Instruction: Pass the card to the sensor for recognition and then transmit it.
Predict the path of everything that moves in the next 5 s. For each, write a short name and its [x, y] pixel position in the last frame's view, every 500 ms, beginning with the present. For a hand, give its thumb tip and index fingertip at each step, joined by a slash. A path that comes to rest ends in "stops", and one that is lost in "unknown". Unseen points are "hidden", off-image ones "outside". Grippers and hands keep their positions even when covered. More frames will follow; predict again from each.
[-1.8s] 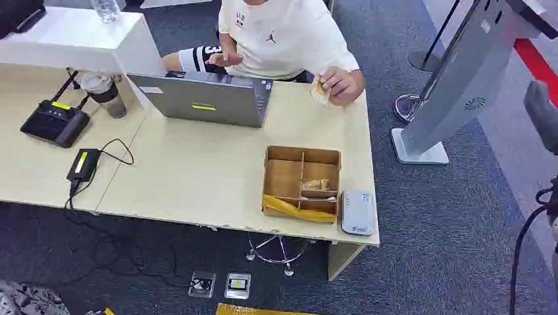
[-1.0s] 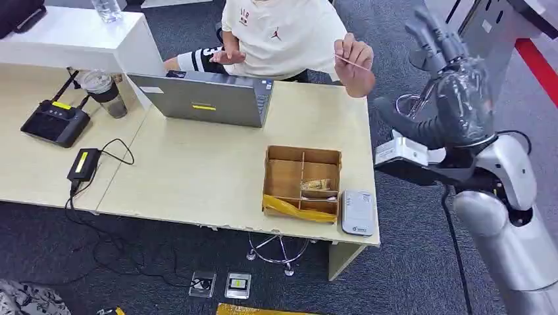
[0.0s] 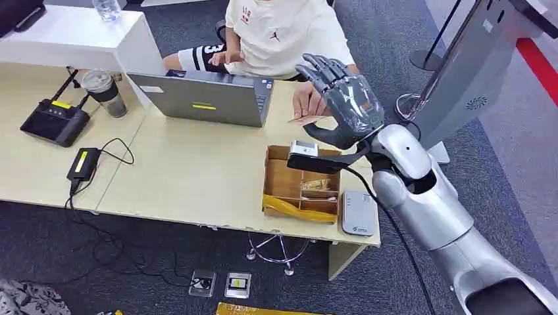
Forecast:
tan printed card: [308, 119] [304, 119] hidden hidden hidden [358, 204] [353, 210] [355, 188] [375, 154] [379, 104] [363, 97]
five-fingered robot hand: [306, 127]/[296, 67] [305, 120]/[298, 95] [323, 127]/[319, 116] [353, 143]/[352, 132] [384, 159]/[385, 148] [366, 203]/[371, 189] [362, 207]/[367, 194] [365, 188]/[367, 176] [385, 158]/[382, 143] [385, 109]/[377, 94] [368, 102]/[367, 86]
human hand on the left: [227, 59]/[210, 62] [225, 61]/[208, 63] [222, 62]/[206, 64] [217, 62]/[203, 66] [212, 63]/[200, 67] [212, 63]/[199, 67] [219, 59]/[206, 64] [223, 53]/[208, 54] [222, 53]/[206, 53] [223, 54]/[207, 57] [223, 55]/[208, 58]
human hand on the right: [297, 114]/[304, 116] [292, 112]/[301, 114] [299, 115]/[309, 118] [314, 123]/[325, 126] [330, 131]/[341, 134] [330, 131]/[342, 135] [332, 129]/[344, 132] [330, 117]/[337, 124] [329, 96]/[329, 110] [326, 93]/[324, 117] [333, 97]/[323, 115]

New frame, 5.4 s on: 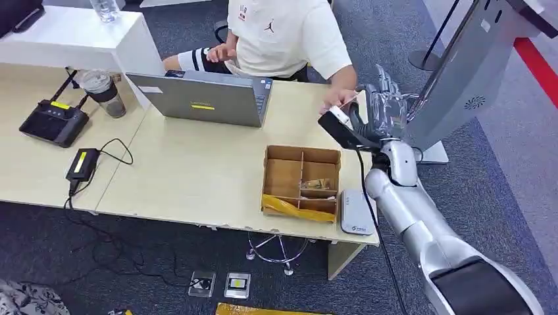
tan printed card: [347, 102] [300, 121] [296, 135] stops
five-fingered robot hand: [353, 105]/[360, 88] [333, 139]/[343, 86] [251, 201]/[235, 139] [253, 212]/[235, 161] [278, 205]/[268, 159] [295, 209]/[288, 164] [305, 216]/[301, 171] [303, 219]/[298, 173] [308, 219]/[302, 175] [312, 219]/[306, 177] [314, 218]/[309, 178]
human hand on the left: [223, 55]/[208, 58] [222, 60]/[208, 64] [219, 72]/[208, 73] [221, 73]/[211, 76] [222, 75]/[212, 78] [222, 75]/[212, 77] [222, 74]/[211, 76] outside outside outside outside
human hand on the right: [340, 102]/[322, 111] [299, 116]/[299, 124] [298, 131]/[304, 137] [300, 129]/[306, 136] [299, 129]/[305, 135] [299, 126]/[303, 133] [300, 122]/[301, 129] stops

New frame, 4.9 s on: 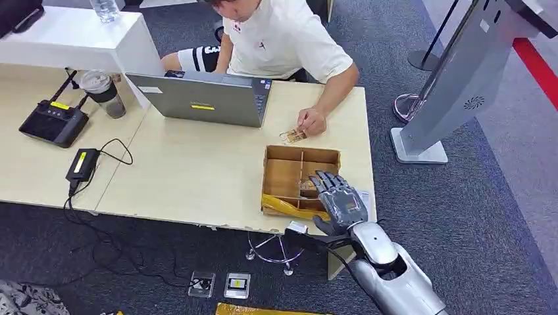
yellow printed card: [317, 198] [317, 198] [317, 198] [317, 198] [317, 200] [317, 200] [318, 200] [320, 198] [322, 196] [343, 163] [368, 117]
five-fingered robot hand: [315, 218]/[310, 178] [313, 215]/[307, 181] [311, 212]/[305, 185] [309, 208]/[303, 189] [308, 208]/[303, 192] [308, 212]/[304, 185] [314, 211]/[310, 185] [320, 207]/[315, 187] [325, 202]/[320, 189] [348, 168]/[341, 156] [376, 123]/[367, 109]
human hand on the right: [300, 122]/[299, 130] [300, 122]/[299, 130] [299, 122]/[299, 130] [299, 122]/[299, 130] [300, 122]/[299, 130] [300, 122]/[299, 130] [300, 122]/[299, 130] [300, 121]/[299, 129] [301, 121]/[300, 129] [300, 120]/[299, 128] [309, 104]/[306, 119]

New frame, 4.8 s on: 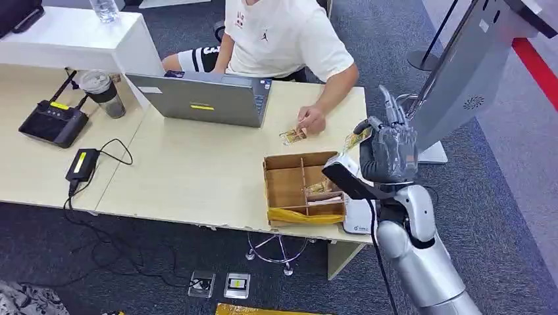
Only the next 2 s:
yellow printed card: [357, 139] [383, 84] [378, 90] [332, 106] [308, 134]
five-fingered robot hand: [364, 144]/[357, 131] [393, 91]/[383, 77] [384, 97]/[377, 84] [347, 117]/[344, 92] [388, 132]/[400, 110]
human hand on the right: [300, 119]/[298, 128] [322, 81]/[316, 105] [364, 84]/[356, 96] [329, 101]/[323, 110] [311, 128]/[312, 139]

